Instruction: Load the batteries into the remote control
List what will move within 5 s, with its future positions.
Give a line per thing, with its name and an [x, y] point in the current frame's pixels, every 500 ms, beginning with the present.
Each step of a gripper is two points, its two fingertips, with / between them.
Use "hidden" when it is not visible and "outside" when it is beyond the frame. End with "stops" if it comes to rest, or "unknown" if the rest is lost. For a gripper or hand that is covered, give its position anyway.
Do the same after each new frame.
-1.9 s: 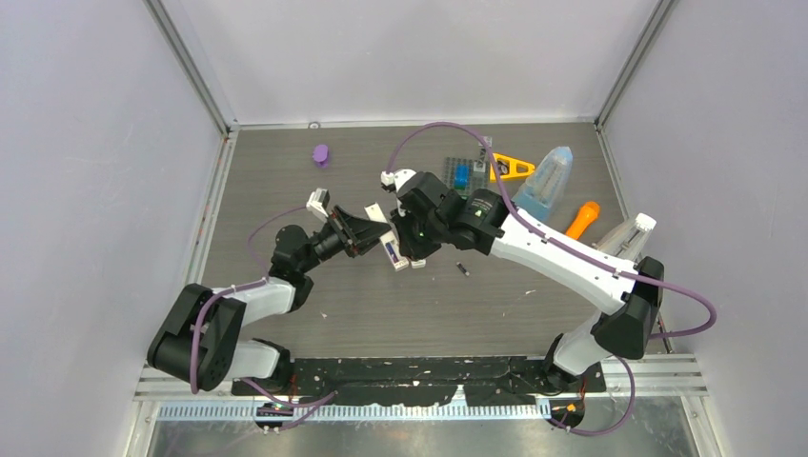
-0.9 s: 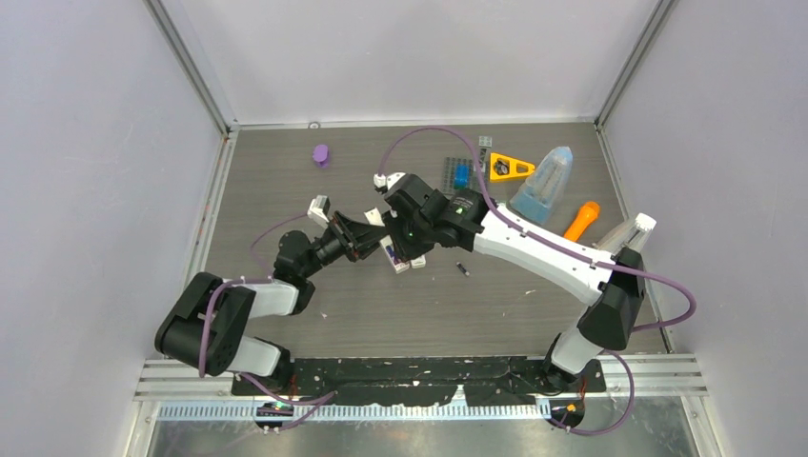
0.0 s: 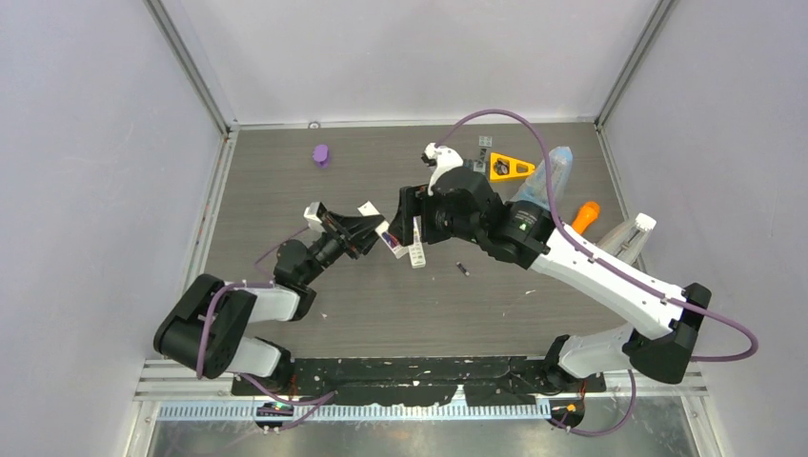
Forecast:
white remote control with battery compartment: [383, 230] [380, 222] [380, 219] [381, 216] [381, 214] [381, 213] [382, 214] [384, 220] [379, 232] [373, 244] [369, 247]
robot's left gripper: [386, 221]/[383, 216] [384, 214]/[380, 208] [383, 211]/[379, 205] [384, 206]/[380, 200] [385, 204]/[381, 199] [385, 204]/[381, 198] [387, 204]/[383, 199] [386, 210]/[383, 206] [376, 227]/[376, 222] [371, 238]/[371, 233] [367, 240]/[368, 236]
robot's right gripper: [391, 229]/[421, 221] [389, 234]/[418, 230] [385, 231]/[412, 231] [385, 227]/[400, 235] [389, 219]/[398, 228] [392, 220]/[397, 227] [391, 220]/[396, 228] [390, 222]/[404, 236] [386, 225]/[414, 218] [371, 267]/[398, 239] [371, 267]/[385, 252]

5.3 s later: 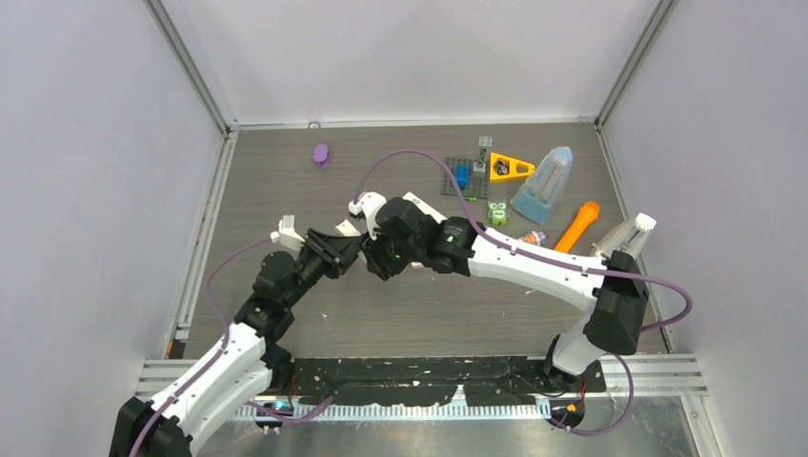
white remote control with battery compartment: [366, 247] [380, 267] [395, 287] stops
robot's left gripper: [364, 241]/[365, 237] [331, 255]/[339, 231] [297, 268]/[316, 242] [297, 267]/[317, 242] [301, 266]/[321, 242] [311, 265]/[330, 243] [314, 253]/[333, 232] [318, 245]/[336, 225] [323, 238]/[340, 221] [333, 235]/[348, 221] [339, 243]/[353, 230]
robot's right gripper: [370, 268]/[380, 258] [381, 277]/[390, 267] [405, 297]/[410, 286] [404, 308]/[412, 288] [408, 231]/[434, 214] [425, 218]/[450, 203] [436, 229]/[456, 217] [439, 228]/[453, 220] [443, 226]/[452, 221] [441, 233]/[450, 229] [434, 231]/[441, 228]

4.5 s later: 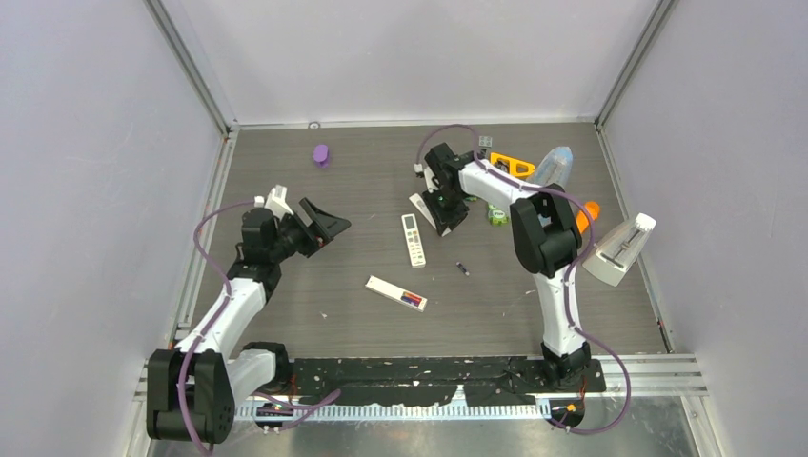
flat white battery cover: [429, 215] [428, 213] [427, 212] [428, 212] [429, 212] [428, 217] [408, 236] [389, 255] [381, 261] [373, 261] [372, 267]
robot's left gripper: [333, 235]/[348, 222] [339, 243]/[354, 230] [341, 242]/[355, 230] [341, 241]/[356, 230] [341, 242]/[356, 231] [342, 243]/[357, 232] [348, 246]/[362, 235] [358, 247]/[371, 235] [364, 248]/[366, 246] [362, 253]/[362, 252] [355, 260]/[355, 259]
robot's right gripper: [441, 233]/[450, 229] [433, 232]/[441, 229] [428, 226]/[451, 215] [431, 227]/[448, 214] [438, 227]/[445, 221] [435, 231]/[444, 226] [426, 232]/[434, 228] [396, 271]/[403, 264] [390, 275]/[397, 268] [385, 280]/[403, 255] [396, 308]/[404, 274]

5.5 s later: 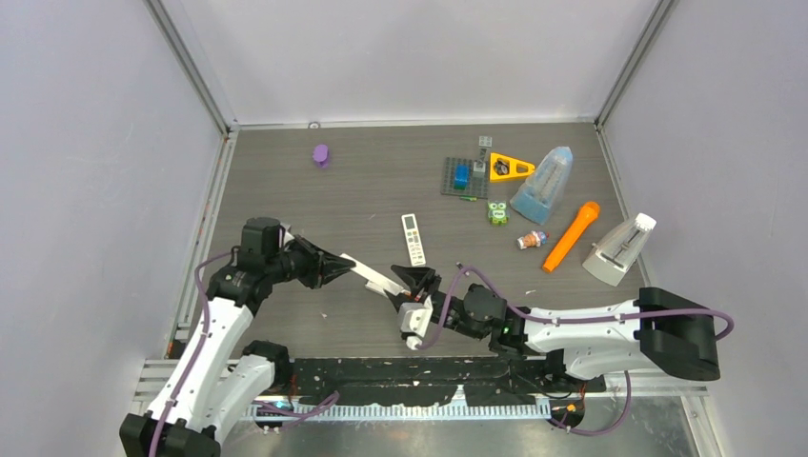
flat white battery cover: [372, 275] [371, 275] [370, 275] [380, 269] [400, 261] [400, 275] [398, 278] [398, 282] [398, 286] stops
robot's left gripper: [353, 264]/[353, 263] [354, 265]/[354, 264] [353, 269]/[355, 258] [338, 270]/[350, 244] [337, 261]/[356, 248] [346, 279]/[363, 268] [351, 281]/[367, 270] [352, 282]/[368, 273] stops
robot's right gripper: [385, 287]/[391, 266] [386, 283]/[388, 273] [385, 278]/[386, 276] [394, 279]/[395, 277] [413, 265]/[415, 265] [403, 290]/[404, 291] [400, 282]/[401, 283] [400, 288]/[401, 289] [405, 293]/[405, 295] [400, 292]/[401, 294] [405, 297]/[406, 298]

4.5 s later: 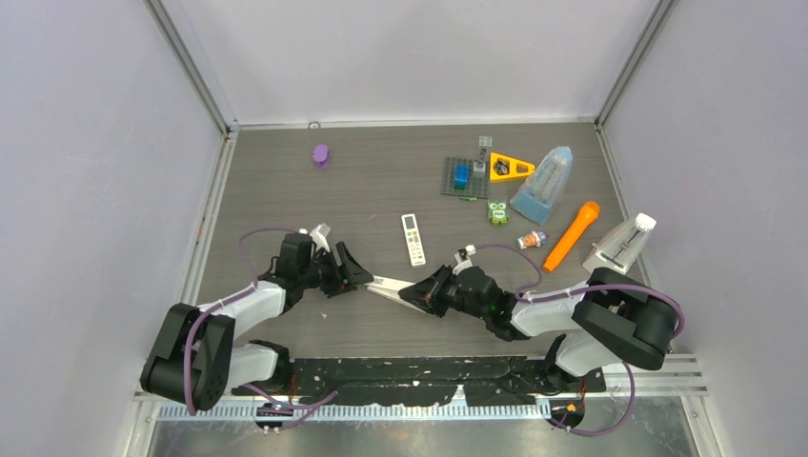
robot's left gripper: [357, 285]/[372, 277] [359, 285]/[372, 277] [361, 284]/[374, 277] [362, 284]/[375, 276] [364, 283]/[377, 276] [366, 283]/[379, 276] [371, 284]/[384, 279] [374, 284]/[386, 280] [375, 284]/[389, 282] stops
robot's right gripper: [400, 292]/[401, 294] [406, 297]/[406, 299] [408, 296]/[408, 297] [409, 295]/[410, 296] [408, 295]/[409, 296] [412, 303]/[412, 304] [413, 305]/[414, 307] [416, 308]/[416, 309] stops

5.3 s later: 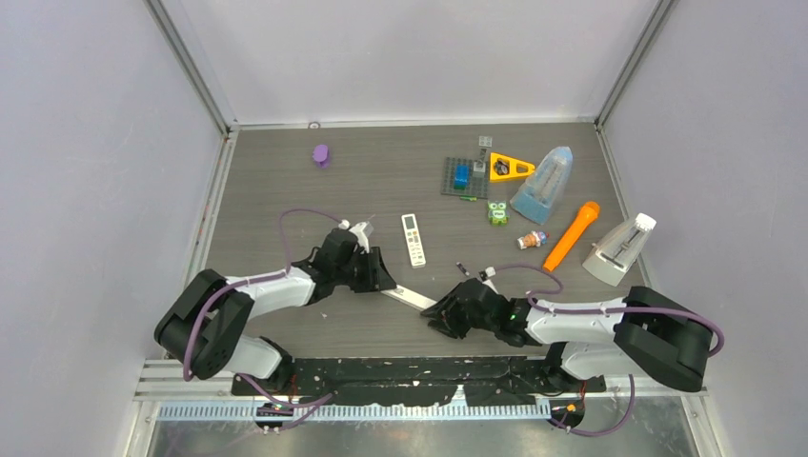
white remote control with battery compartment: [410, 299] [413, 299] [414, 300] [415, 299] [415, 298] [416, 298] [418, 304] [418, 304] [418, 304] [409, 293] [363, 247]
flat white battery cover: [410, 299] [413, 299] [414, 300] [415, 299] [415, 298] [416, 298] [418, 304] [418, 304] [418, 304] [409, 293] [363, 247]
robot's left gripper: [384, 288]/[394, 287] [385, 289]/[395, 287] [386, 289]/[395, 288] [387, 288]/[396, 287] [391, 284]/[399, 283] [392, 281]/[399, 280] [385, 289]/[400, 290] [361, 274]/[387, 273] [343, 279]/[368, 272] [336, 283]/[360, 273] [297, 261]/[325, 248]
robot's right gripper: [423, 312]/[430, 322] [436, 310]/[450, 326] [439, 308]/[446, 315] [438, 309]/[443, 313] [437, 311]/[443, 315] [436, 311]/[443, 315] [427, 289]/[456, 301] [412, 298]/[440, 283] [418, 315]/[435, 296] [414, 305]/[422, 296] [354, 251]/[365, 246]

